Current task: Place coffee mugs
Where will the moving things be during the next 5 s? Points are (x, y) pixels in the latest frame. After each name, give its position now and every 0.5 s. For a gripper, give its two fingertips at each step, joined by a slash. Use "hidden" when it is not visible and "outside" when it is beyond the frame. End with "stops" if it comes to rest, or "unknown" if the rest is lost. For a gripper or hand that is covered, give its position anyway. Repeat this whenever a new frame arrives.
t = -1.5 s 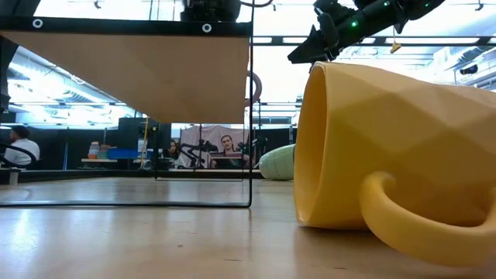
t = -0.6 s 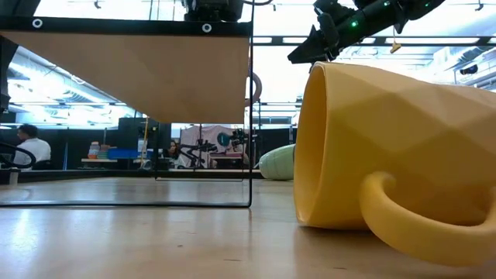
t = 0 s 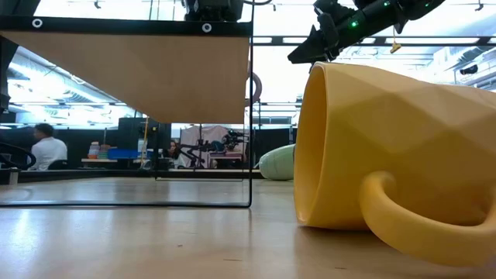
robot's left gripper: (208, 67)/(211, 65) (211, 66)/(215, 64) (215, 54)/(219, 51) (196, 9)/(198, 2) (153, 26)/(154, 17) (138, 53)/(138, 44) stops
robot's right gripper: (288, 57)/(291, 60) (288, 57)/(291, 60) (288, 57)/(291, 60) (289, 58)/(292, 62) (289, 59)/(293, 65) (300, 79)/(308, 89) (295, 121)/(306, 131) (288, 137)/(298, 147) (279, 145)/(289, 154) (271, 152)/(281, 161) (272, 152)/(278, 157)

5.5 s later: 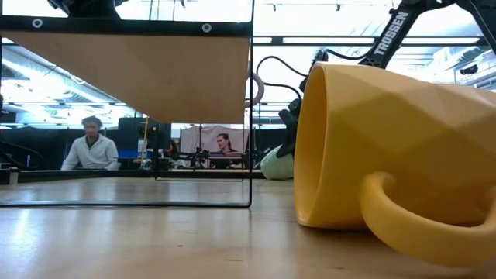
light green mug: (284, 161) (296, 137) hidden hidden hidden hidden hidden hidden hidden hidden hidden
robot's right gripper: (276, 154)/(277, 155) (291, 132)/(292, 133) (326, 95)/(326, 96) (380, 101)/(379, 102) (451, 107)/(447, 109) (485, 123)/(479, 124) (492, 138)/(485, 139) outside/(484, 138) outside/(489, 138) outside/(482, 122) (451, 107)/(447, 115)

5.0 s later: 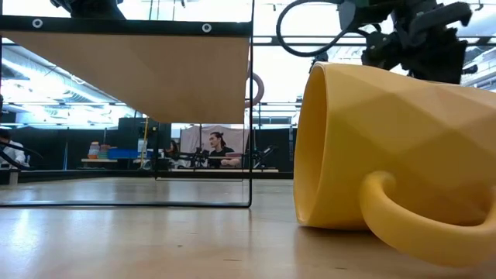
light green mug: hidden hidden hidden hidden hidden (388, 56) (325, 34) (286, 26) (263, 27) (244, 30) (238, 37)
robot's left gripper: (143, 50)/(142, 41) (143, 50)/(142, 41) (142, 50)/(142, 41) (142, 50)/(142, 41) (142, 50)/(142, 41) (142, 50)/(142, 41) (143, 49)/(143, 40) (146, 46)/(146, 37) (161, 28)/(161, 17) (193, 15)/(192, 3) (197, 10)/outside
robot's right gripper: (451, 107)/(447, 115) (432, 119)/(433, 124) (435, 134)/(437, 137) (433, 137)/(433, 137) (441, 108)/(441, 109) (399, 38)/(398, 39) (348, 11)/(347, 13) (292, 2)/(291, 3) (277, 14)/(276, 16) (262, 8)/(261, 10) (254, 20)/(253, 22)

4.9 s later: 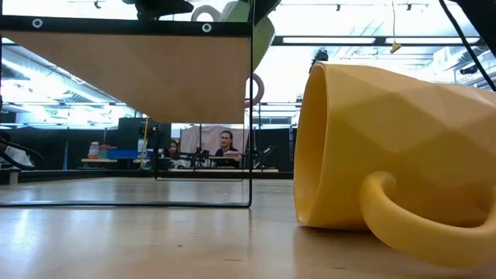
light green mug: (239, 38) (236, 32) (235, 31) (234, 29) (233, 29) (233, 29) (233, 29) (231, 25) (216, 11) (185, 11) (168, 22)
robot's left gripper: (197, 10)/outside (196, 10)/outside (196, 10)/outside (198, 9)/outside (210, 15)/(210, 3) (209, 17)/(209, 11) (208, 18)/(208, 13) (207, 15)/(207, 9) outside outside (133, 8)/(131, 2)
robot's right gripper: (256, 22)/(255, 23) (252, 16)/(250, 18) (251, 13)/(249, 16) (250, 12)/(248, 15) (248, 12)/(247, 15) (248, 13)/(246, 16) (247, 10)/(244, 17) outside/(248, 7) outside outside outside

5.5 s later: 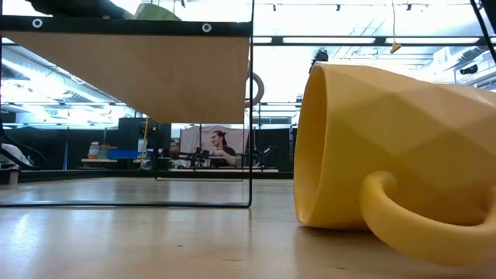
light green mug: (151, 33) (150, 37) (149, 42) (148, 44) hidden hidden hidden hidden hidden hidden hidden
robot's left gripper: (128, 17)/(127, 12) (128, 25)/(128, 20) (126, 30)/(126, 25) (128, 35)/(129, 26) (134, 43)/(137, 36) outside outside outside (181, 27)/(181, 21) (166, 40)/(165, 34) (168, 43)/(168, 42)

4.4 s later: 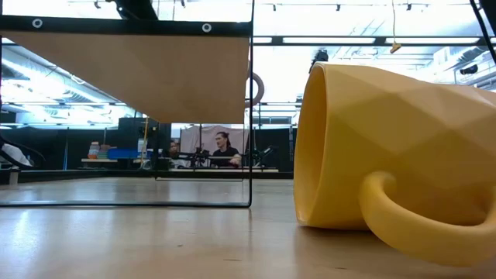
robot's left gripper: (165, 40)/(165, 34) (168, 41)/(167, 40) (170, 49)/(170, 48) (171, 49)/(170, 48) (172, 49)/(171, 46) (174, 18)/(173, 12) (123, 11)/(120, 0) (100, 61)/(99, 52) (105, 63)/(105, 54) stops
robot's right gripper: outside outside outside outside outside outside (326, 15)/(322, 22) (364, 59)/(360, 65) (396, 112)/(390, 113) (395, 130)/(390, 129) (392, 136)/(391, 135)

